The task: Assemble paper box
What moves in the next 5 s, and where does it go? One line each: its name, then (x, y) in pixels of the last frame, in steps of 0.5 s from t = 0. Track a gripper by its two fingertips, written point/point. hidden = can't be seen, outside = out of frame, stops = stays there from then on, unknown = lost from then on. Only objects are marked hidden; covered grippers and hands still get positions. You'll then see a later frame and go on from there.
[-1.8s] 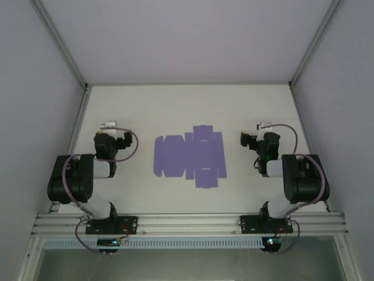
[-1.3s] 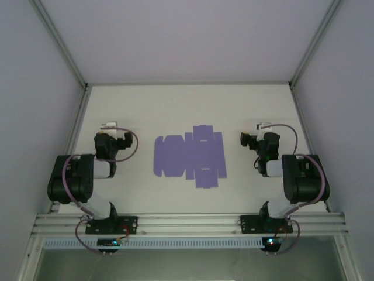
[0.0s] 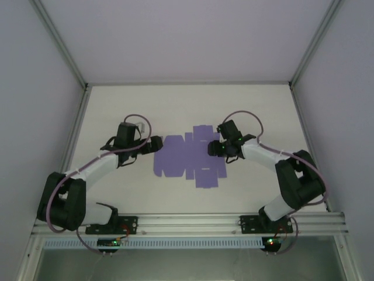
purple paper box: (192, 156) (191, 156) (192, 154) (194, 148) (196, 145) (194, 146) (195, 136) (198, 122) (199, 116) (199, 120) (198, 128)
robot's left gripper: (142, 144)/(159, 140) (150, 155)/(164, 149) (155, 154)/(168, 146) (169, 143)/(177, 137) (176, 142)/(185, 138) (171, 146)/(179, 144) (168, 143)/(170, 143) (162, 128)/(162, 128) (162, 119)/(162, 119) (161, 122)/(161, 122) (161, 128)/(161, 128)
robot's right gripper: (210, 149)/(220, 149) (213, 154)/(221, 156) (211, 153)/(219, 154) (212, 150)/(219, 151) (211, 149)/(218, 151) (210, 149)/(218, 151) (210, 152)/(218, 153) (227, 137)/(240, 141) (237, 120)/(239, 122) (233, 122)/(233, 122) (232, 129)/(232, 129)

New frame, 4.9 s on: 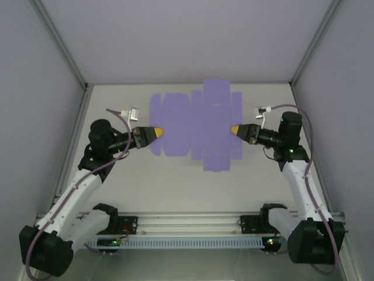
purple paper box: (198, 125) (199, 143) (200, 162) (197, 172) (192, 170) (191, 170) (191, 172) (193, 172) (190, 173) stops
robot's left gripper: (161, 127)/(161, 127) (138, 139)/(152, 133) (130, 150)/(147, 143) (135, 149)/(151, 142) (155, 138)/(168, 130) (162, 139)/(173, 133) (167, 145)/(177, 139) (173, 144)/(180, 137) (158, 128)/(169, 120) (162, 132)/(172, 126) (170, 136)/(180, 132)
robot's right gripper: (232, 128)/(233, 128) (223, 140)/(223, 140) (220, 143)/(221, 143) (200, 144)/(200, 144) (186, 141)/(186, 140) (188, 141)/(188, 141) (189, 141)/(189, 140) (193, 140)/(193, 140) (193, 143)/(193, 142) stops

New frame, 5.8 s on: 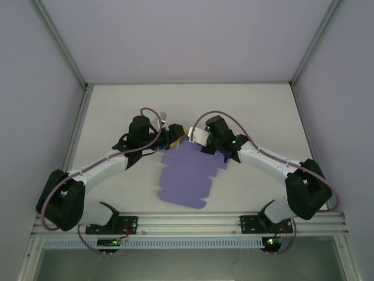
purple paper box: (189, 169) (184, 165) (183, 162) (186, 160) (192, 167) (193, 163) (192, 161) (190, 161) (189, 159) stops
robot's left gripper: (181, 135)/(187, 129) (185, 128)/(188, 124) (187, 126)/(190, 122) (155, 129)/(167, 123) (139, 148)/(154, 140) (142, 150)/(156, 146) (157, 153)/(168, 151) (168, 151)/(178, 152) (160, 148)/(172, 148) (148, 151)/(161, 148) (159, 149)/(169, 148)
robot's right gripper: (199, 138)/(199, 138) (196, 136)/(196, 135) (197, 136)/(197, 136) (202, 135)/(202, 134) (204, 139)/(204, 138) (207, 135)/(207, 134) (208, 133)/(208, 132) stops

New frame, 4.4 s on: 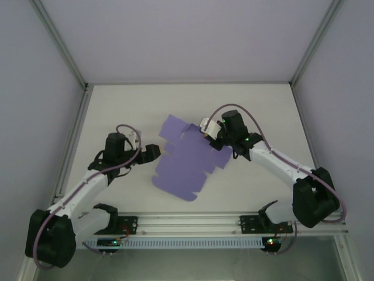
purple paper box: (189, 157) (188, 158) (187, 157) (185, 160) (183, 166) (183, 169) (189, 163) (194, 159) stops
robot's left gripper: (146, 151)/(159, 147) (156, 149)/(167, 147) (170, 149)/(176, 149) (172, 147)/(173, 147) (170, 151)/(170, 151) (171, 155)/(171, 155) (163, 159)/(172, 153) (146, 146)/(161, 139) (148, 144)/(164, 140) (146, 128)/(162, 134) (159, 133)/(167, 139)
robot's right gripper: (205, 133)/(206, 132) (205, 132)/(206, 132) (203, 133)/(203, 132) (200, 135)/(200, 134) (188, 152)/(188, 152) (187, 154)/(187, 154) (196, 140)/(196, 140) (197, 136)/(197, 135) (193, 136)/(193, 136) stops

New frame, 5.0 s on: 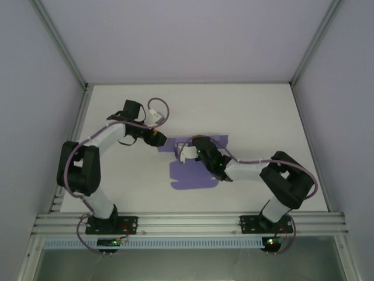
robot's left gripper: (159, 133)/(167, 139) (166, 141)/(166, 141) (166, 136)/(166, 136) (168, 140)/(175, 139) (127, 134)/(144, 126) (151, 144)/(164, 145) (137, 136)/(149, 133) (165, 144)/(174, 148) (173, 148)/(182, 153) (170, 157)/(180, 164) (171, 150)/(182, 157)

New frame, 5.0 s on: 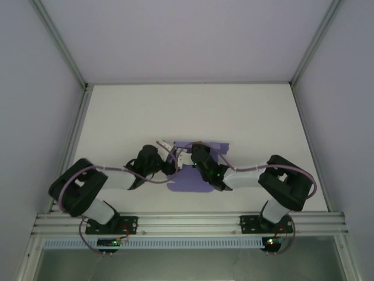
robot's left gripper: (171, 150)/(182, 157) (123, 144)/(141, 140) (158, 154)/(168, 156) (176, 151)/(183, 155) (181, 155)/(188, 162) (172, 148)/(179, 154) (169, 150)/(178, 156) (166, 149)/(176, 155) (175, 151)/(184, 159) (180, 150)/(184, 153) (183, 146)/(190, 151)

